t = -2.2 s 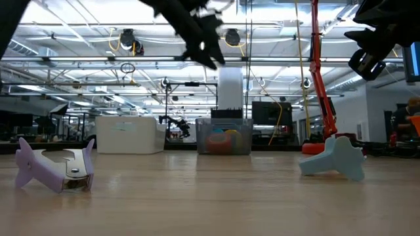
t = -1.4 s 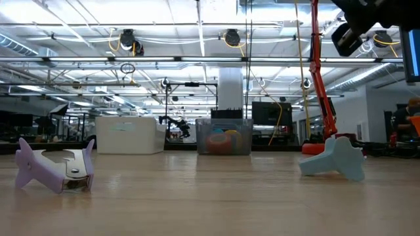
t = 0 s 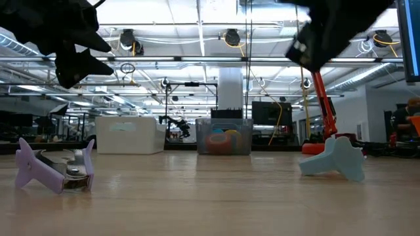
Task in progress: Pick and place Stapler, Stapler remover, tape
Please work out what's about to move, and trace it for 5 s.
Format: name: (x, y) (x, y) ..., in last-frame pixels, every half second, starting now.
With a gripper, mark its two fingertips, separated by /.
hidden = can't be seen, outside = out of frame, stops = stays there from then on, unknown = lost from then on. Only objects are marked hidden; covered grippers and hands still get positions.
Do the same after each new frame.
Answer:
robot's right gripper: (326, 54)/(316, 66) (344, 117)/(335, 126) (341, 131)/(328, 144) (330, 131)/(321, 141) (333, 157)/(325, 164) (335, 154)/(327, 162) (325, 135)/(318, 145) (325, 141)/(318, 150) (331, 147)/(326, 152) (326, 148)/(322, 153) (325, 151)/(325, 152)

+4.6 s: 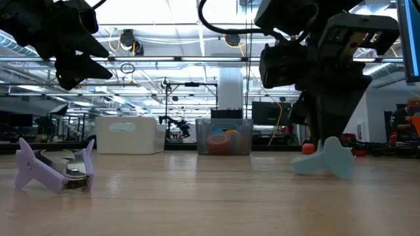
light blue staple remover: (327, 159) (329, 159) (325, 56) hidden hidden hidden hidden hidden hidden hidden hidden
robot's left gripper: (113, 75)/(109, 55) (113, 75)/(109, 55) (113, 75)/(109, 55) (113, 75)/(110, 55) (116, 76)/(115, 57) (117, 75)/(115, 56) (125, 55)/(123, 31) (135, 25)/outside (132, 58)/(134, 33) (133, 77)/(136, 57) (115, 89)/(93, 65)
robot's right gripper: (326, 148)/(322, 153) (325, 151)/(325, 152) (327, 67)/(327, 67) outside outside outside outside/(390, 1) (338, 6)/(336, 13) (353, 2)/(350, 9) (360, 22)/(356, 29) (362, 25)/(357, 32)

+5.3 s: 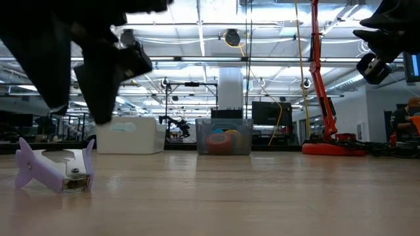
purple staple remover: (55, 168) (55, 168) (68, 167) (81, 166) (94, 165) (107, 165) (134, 164) (143, 164) (150, 164) (161, 165) (245, 71)
robot's left gripper: (109, 126)/(69, 112) (123, 145)/(90, 144) (121, 147)/(105, 149) (124, 146)/(105, 148) (138, 150)/(121, 152) (136, 167)/(117, 171) (156, 162)/(143, 164) (162, 158)/(149, 159) (161, 153)/(157, 153) (168, 149)/(168, 149) (248, 53)/(248, 53)

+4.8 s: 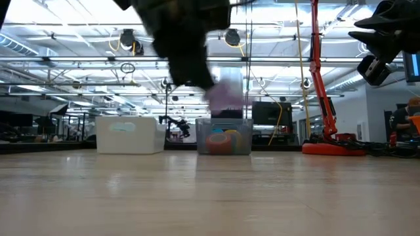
purple staple remover: (227, 97) (282, 20) (279, 4) (275, 1) (274, 5) (275, 8) (273, 13) (272, 17) (272, 19) (277, 25) (367, 7)
robot's left gripper: (216, 96)/(216, 96) (275, 16)/(275, 16) outside outside (266, 6)/(266, 6) (266, 6)/(266, 6) (264, 10)/(264, 10) (264, 9)/(264, 9) (264, 9)/(265, 8) (257, 12)/outside (192, 45)/(201, 33)
robot's right gripper: (355, 29)/(352, 36) (350, 12)/(345, 19) outside/(323, 12) outside/(299, 24) outside/(280, 23) outside/(273, 27) (272, 6)/(270, 28) (271, 15)/(270, 21) (271, 16)/(271, 19) (271, 23)/(270, 25) (339, 2)/(338, 7)

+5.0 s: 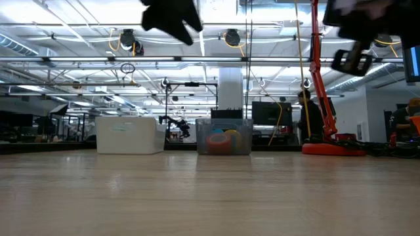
orange plastic basket: (416, 126) (416, 128) (413, 137) stops
robot's left gripper: (195, 43)/(204, 30) (186, 54)/(195, 38) (160, 57)/(164, 36) (155, 53)/(158, 32) (154, 51)/(156, 29) (147, 46)/(146, 18) (138, 20)/outside (155, 40)/(150, 20) (136, 37)/(127, 19) (111, 41)/(100, 24) (111, 60)/(104, 46)
robot's right gripper: (329, 6)/(327, 10) outside outside outside outside outside outside outside/(366, 2) outside outside (337, 55)/(331, 63)

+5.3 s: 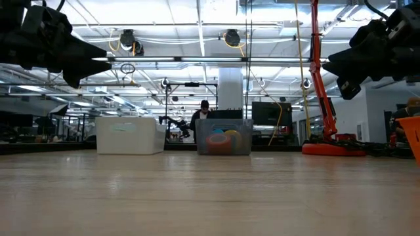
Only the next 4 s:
robot's left gripper: (112, 66)/(107, 54) (113, 68)/(108, 58) (112, 74)/(107, 65) stops
robot's right gripper: (329, 62)/(325, 68) (324, 71)/(320, 77) (320, 76)/(317, 82) stops

